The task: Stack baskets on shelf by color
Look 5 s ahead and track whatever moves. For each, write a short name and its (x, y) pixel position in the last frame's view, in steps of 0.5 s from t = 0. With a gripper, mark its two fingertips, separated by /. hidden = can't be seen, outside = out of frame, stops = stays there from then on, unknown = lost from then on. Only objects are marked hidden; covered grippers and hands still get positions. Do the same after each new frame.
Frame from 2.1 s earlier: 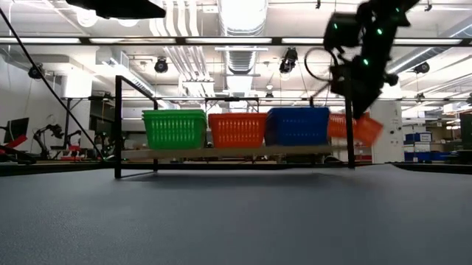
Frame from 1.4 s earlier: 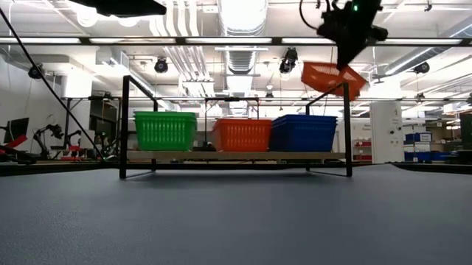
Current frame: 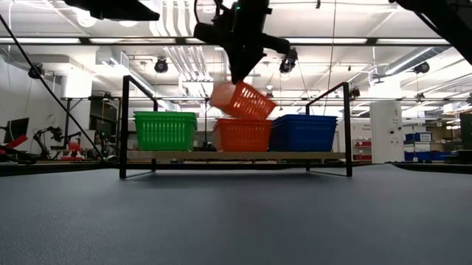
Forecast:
orange plastic basket: (243, 102) (245, 113) (245, 113) (245, 113) (246, 130) (246, 130) (246, 130) (241, 129) stops
robot's right gripper: (235, 86)/(237, 86) (224, 69)/(234, 70) (230, 83)/(230, 83) (223, 78)/(223, 78) (224, 97)/(224, 97) (239, 106)/(239, 106) (233, 120)/(233, 120) (218, 114)/(218, 114) (220, 116)/(220, 116) (219, 123)/(219, 123) (223, 111)/(223, 111)

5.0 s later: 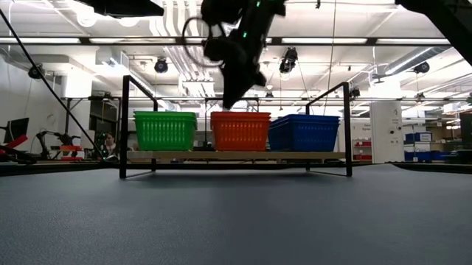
robot's left gripper: (164, 13)/(164, 13) (164, 13)/(164, 13) (164, 14)/(164, 14) (164, 14)/(164, 14) (163, 16)/(163, 16) (119, 11)/(119, 11) (108, 61)/(108, 61) (110, 97)/(110, 97) (108, 116)/(108, 116) (106, 126)/(106, 126) (105, 132)/(105, 132)
robot's right gripper: (223, 111)/(223, 111) (278, 95)/(278, 95) (303, 128)/(303, 128) (292, 128)/(292, 128) (288, 115)/(288, 115) (291, 33)/(291, 33) (350, 27)/(350, 27) (375, 25)/(375, 25) (373, 33)/(373, 33) stops

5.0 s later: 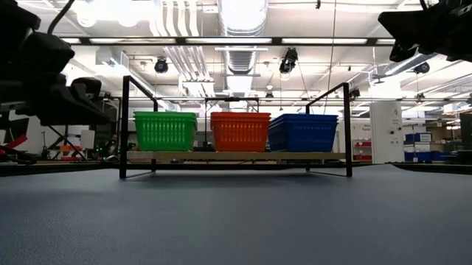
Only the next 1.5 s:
robot's left gripper: (105, 132)/(105, 132) (103, 139)/(103, 139) (100, 150)/(100, 150) (94, 164)/(94, 164)

